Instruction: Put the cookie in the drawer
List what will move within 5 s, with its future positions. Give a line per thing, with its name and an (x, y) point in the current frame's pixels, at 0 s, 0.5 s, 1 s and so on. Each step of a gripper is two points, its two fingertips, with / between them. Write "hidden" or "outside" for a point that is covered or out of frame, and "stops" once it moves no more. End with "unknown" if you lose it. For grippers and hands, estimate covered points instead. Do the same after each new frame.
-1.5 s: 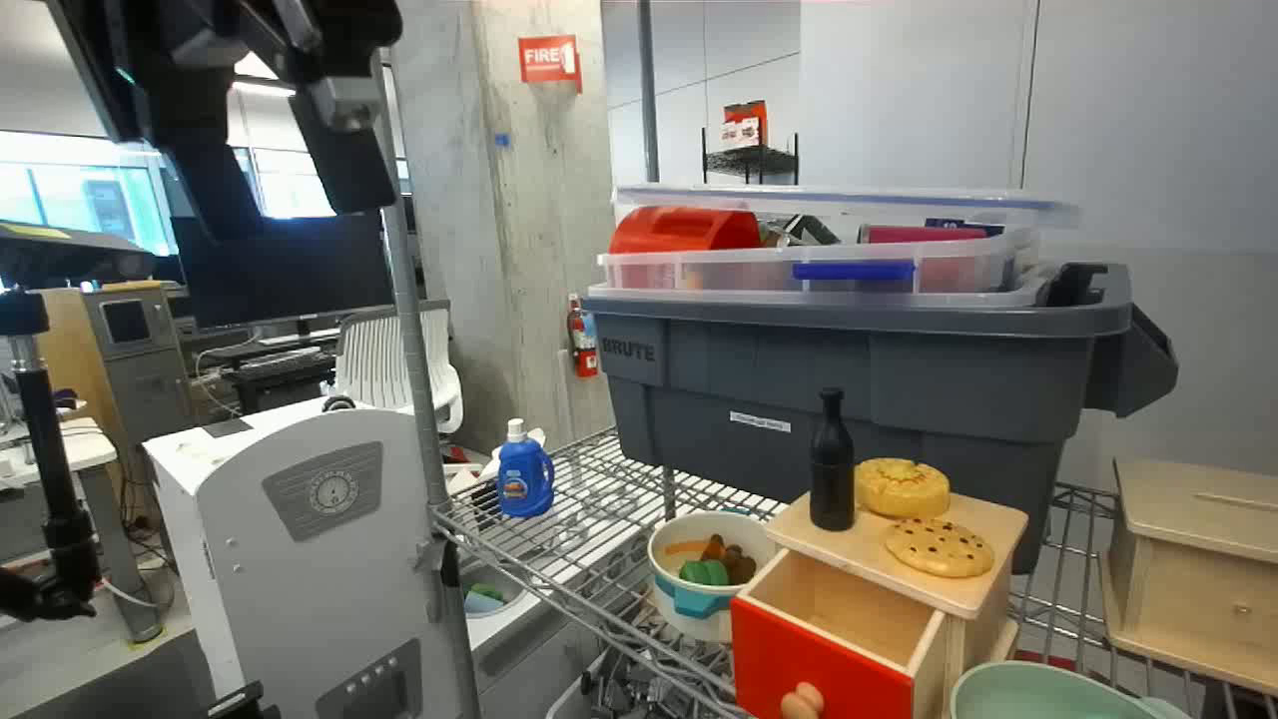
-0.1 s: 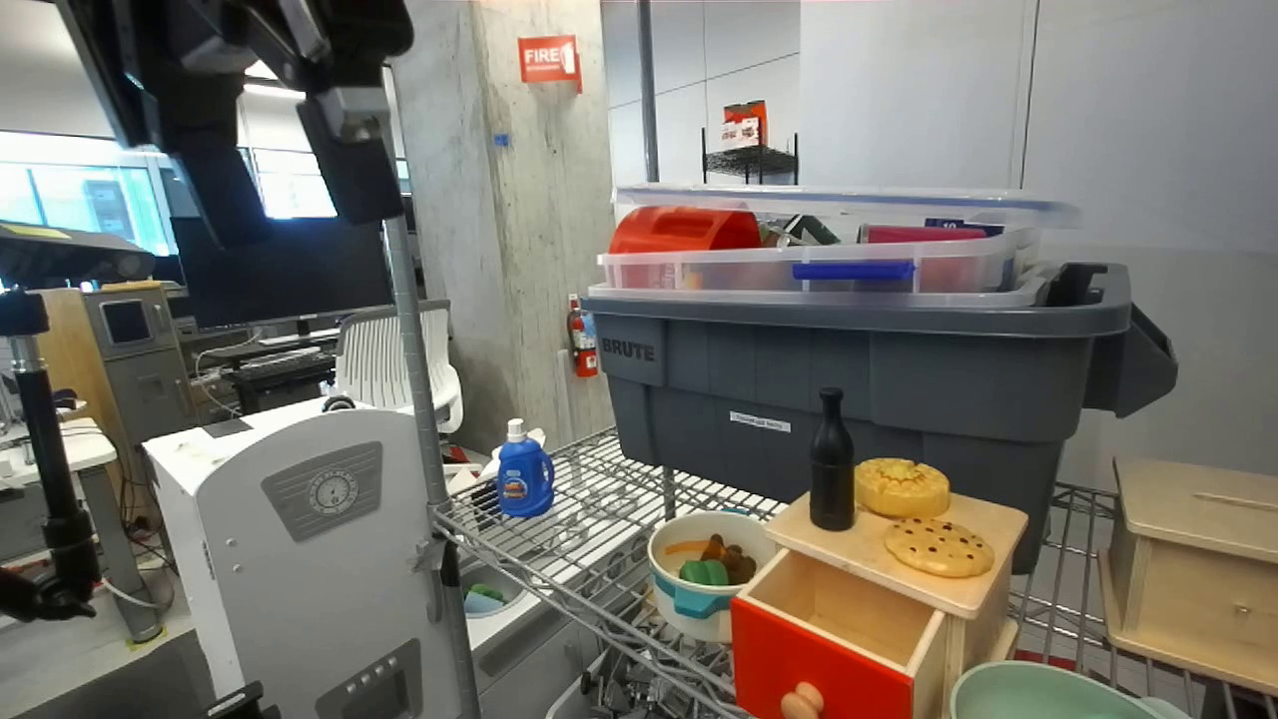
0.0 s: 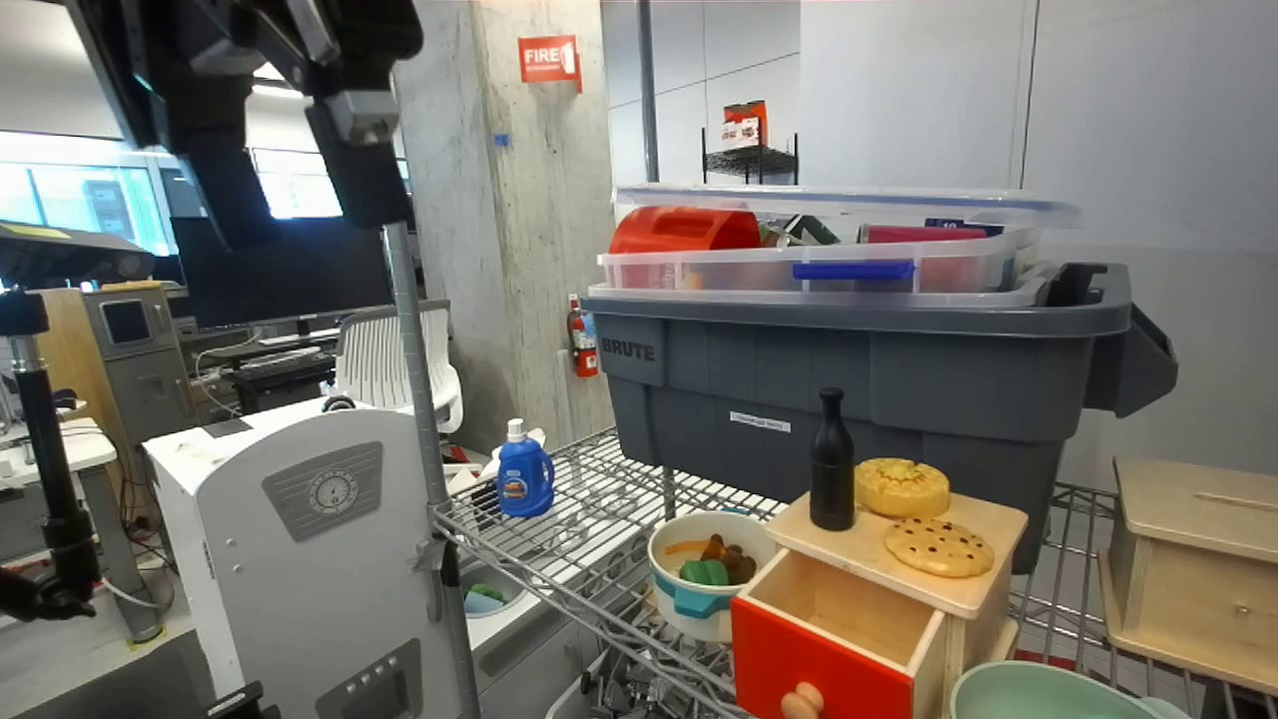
gripper: (382, 223)/(260, 246) (494, 215)/(362, 235) (675, 197)/(515, 220) (874, 208)/(671, 230) (1139, 216)/(847, 241) outside/(981, 268) (1197, 361)/(955, 326) (1182, 464)/(964, 409) (1122, 501)/(934, 449) (1066, 499)/(899, 459) (1063, 512)/(901, 473)

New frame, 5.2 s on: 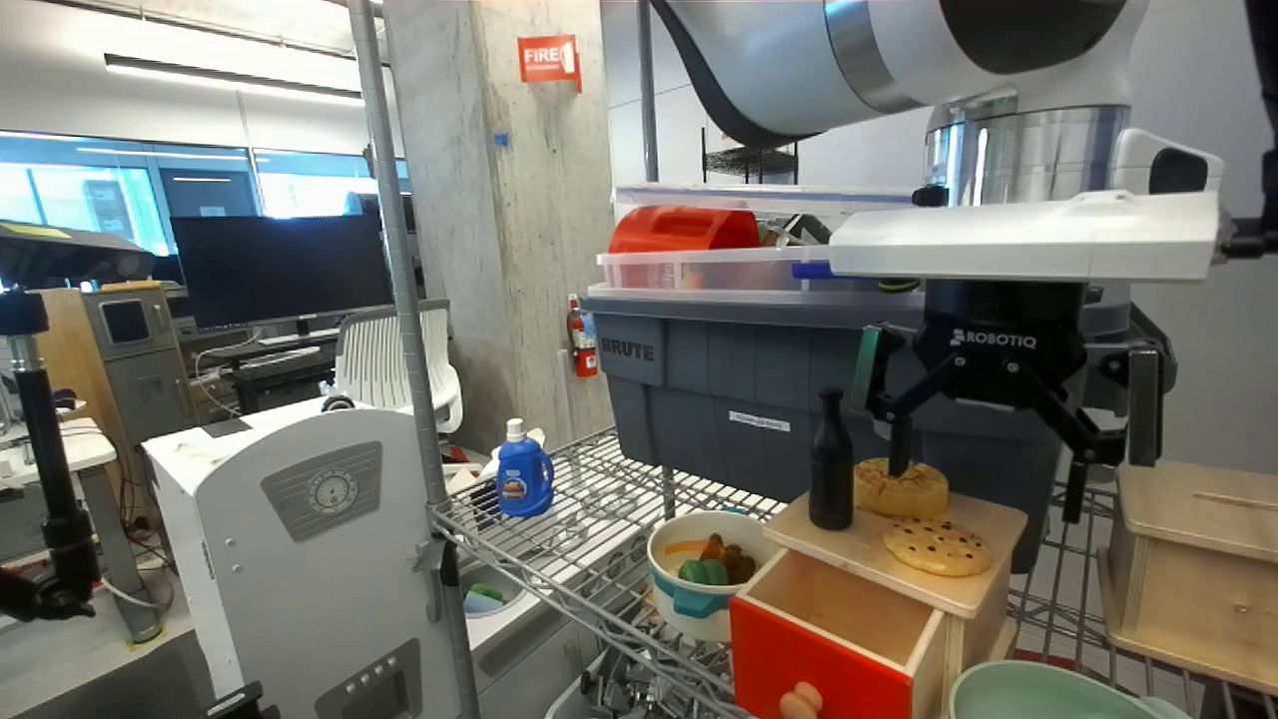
chocolate chip cookie: (939, 545) (939, 545) (939, 545) (939, 545) (939, 545) (939, 545) (939, 545) (940, 545) (946, 544) (926, 531) (906, 519)
black bottle: (831, 463) (831, 463) (823, 462) (815, 461) (711, 543) (711, 554) stops
gripper: (1066, 515)/(906, 477) (1047, 509)/(896, 473) (1025, 550)/(881, 509) (1014, 566)/(876, 524) (1018, 562)/(879, 522) (1020, 557)/(882, 517) (1018, 558)/(880, 517) (1016, 573)/(886, 532) (1005, 568)/(899, 535) (1004, 567)/(898, 535) (972, 530)/(872, 503)

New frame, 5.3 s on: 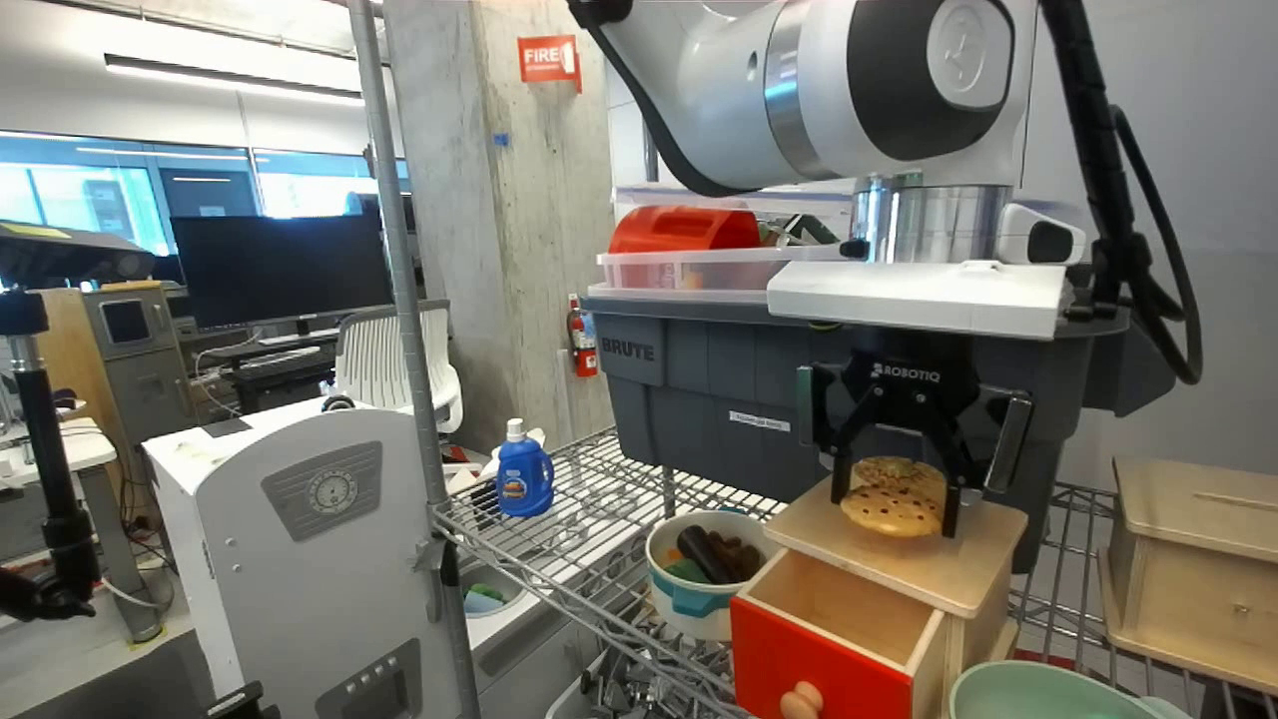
chocolate chip cookie: (893, 511) (861, 556) (837, 574) (832, 564) (827, 556) (839, 581) (856, 635) (849, 659) stops
gripper: (945, 531)/(846, 503) (916, 586)/(814, 551) (894, 605)/(789, 568) (892, 586)/(787, 552) (883, 578)/(779, 547) (885, 575)/(781, 544) (890, 563)/(787, 534) (898, 538)/(766, 506) (790, 457)/(675, 440) (642, 360)/(541, 359) (554, 291)/(452, 298)

